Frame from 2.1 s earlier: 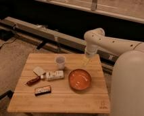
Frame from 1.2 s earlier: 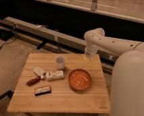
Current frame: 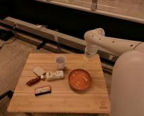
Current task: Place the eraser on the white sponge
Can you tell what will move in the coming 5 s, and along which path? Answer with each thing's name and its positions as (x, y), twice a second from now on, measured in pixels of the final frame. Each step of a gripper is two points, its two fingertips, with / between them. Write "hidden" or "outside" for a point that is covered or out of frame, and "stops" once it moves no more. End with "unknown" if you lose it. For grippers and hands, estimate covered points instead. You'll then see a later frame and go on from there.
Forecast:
robot's right gripper: (84, 67)/(92, 57) (84, 67)/(92, 57) (79, 72)/(85, 61) (71, 85)/(74, 70) (63, 101)/(63, 83) (58, 105)/(56, 87) (53, 101)/(52, 85) (51, 104)/(49, 88) (47, 105)/(45, 89) (43, 101)/(42, 86) (42, 102)/(40, 87)

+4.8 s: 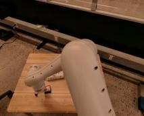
black whiteboard eraser: (43, 91) (43, 91) (43, 90) (41, 88) (36, 82) (33, 77) (34, 71) (35, 70) (37, 69) stops
robot's right gripper: (43, 102)/(41, 87) (42, 101)/(40, 88) (41, 96)/(40, 91) (39, 90)/(39, 89) (32, 83)/(32, 82) (29, 78)/(29, 78) (32, 72)/(32, 72) (33, 73)/(32, 70) (34, 75)/(33, 66) (36, 74)/(35, 63) (37, 74)/(35, 63)

